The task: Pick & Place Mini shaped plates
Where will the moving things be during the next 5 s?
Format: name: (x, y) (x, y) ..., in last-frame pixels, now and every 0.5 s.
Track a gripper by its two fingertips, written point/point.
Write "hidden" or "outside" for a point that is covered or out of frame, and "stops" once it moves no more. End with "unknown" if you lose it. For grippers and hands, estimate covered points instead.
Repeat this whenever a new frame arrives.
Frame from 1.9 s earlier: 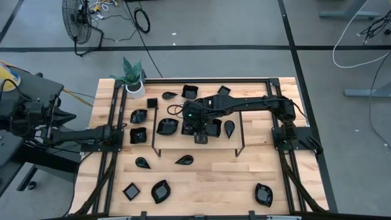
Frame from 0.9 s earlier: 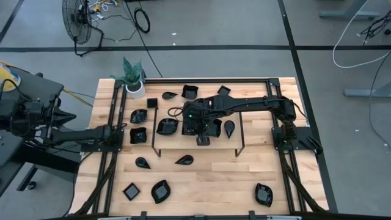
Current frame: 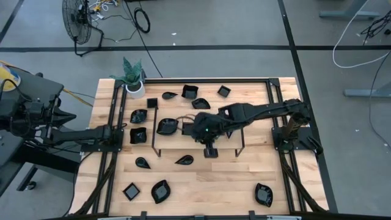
robot's right gripper: (195, 142)/(195, 142) (202, 162)/(202, 162) (233, 174)/(233, 174) (253, 189)/(253, 189) (260, 198)/(256, 195) (259, 198)/(251, 194) (261, 192)/(253, 188) (259, 191)/(253, 188) (257, 190)/(256, 189) stops

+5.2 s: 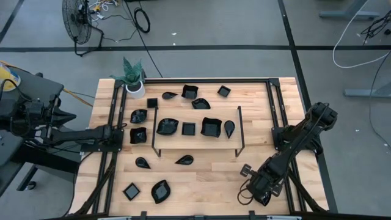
black leaf-shaped dish: (263, 195) (263, 195) (263, 195) (263, 195) (263, 195) (263, 195) (263, 196) (257, 198) (248, 197) (229, 184) (212, 162)
robot's right gripper: (256, 187)/(255, 187) (255, 189)/(253, 187) (257, 192)/(250, 189) (257, 193)/(251, 190) (256, 193)/(250, 190) (256, 192)/(251, 190) (255, 192)/(254, 192) (255, 193)/(255, 192) (242, 193)/(242, 193) (226, 177)/(226, 177) (212, 154)/(212, 154)

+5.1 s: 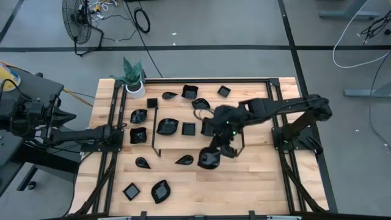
black leaf-shaped dish: (209, 158) (196, 145) (182, 132) (169, 120) (168, 122) stops
robot's right gripper: (210, 150)/(210, 150) (193, 133)/(193, 133) (180, 119)/(180, 119) (171, 110)/(171, 110) (166, 114)/(166, 114) (168, 115)/(168, 115) (168, 116)/(168, 116) (168, 116)/(168, 114) (169, 118)/(169, 116) (169, 126)/(168, 123) (169, 141)/(168, 137)

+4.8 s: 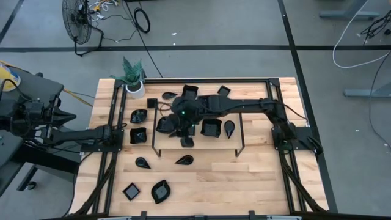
robot's right gripper: (169, 136)/(168, 133) (170, 150)/(169, 147) (182, 163)/(181, 160) (203, 134)/(203, 131) (221, 90)/(222, 87) (231, 73)/(236, 71) (228, 78)/(236, 79) (226, 84)/(234, 86) (224, 89)/(232, 92) (223, 93)/(232, 95) (225, 94)/(230, 95)

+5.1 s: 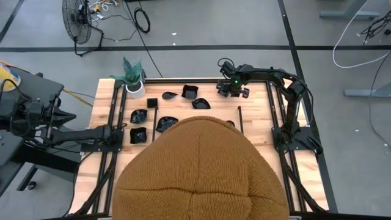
small black square dish: (224, 91) (224, 91) (224, 91) (224, 91) (225, 86) (222, 78) (206, 83) (201, 91) (195, 99) (192, 111) (189, 123)
robot's right gripper: (225, 94)/(229, 96) (226, 94)/(228, 95) (227, 94)/(227, 94) (227, 93)/(227, 93) (228, 87)/(228, 87) (226, 79)/(226, 79) (212, 83)/(212, 83) (205, 88)/(205, 88) (201, 95)/(201, 95) (194, 116)/(194, 116) (190, 123)/(190, 123)

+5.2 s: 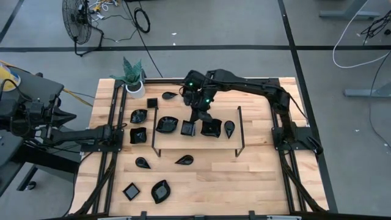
robot's right gripper: (190, 123)/(190, 123) (190, 122)/(190, 122) (191, 121)/(191, 121) (192, 122)/(192, 122) (192, 122)/(192, 121) (191, 122)/(190, 119) (189, 107)/(189, 103) (193, 88)/(194, 85) (196, 86)/(202, 82) (195, 88)/(202, 84) (201, 96)/(207, 92)

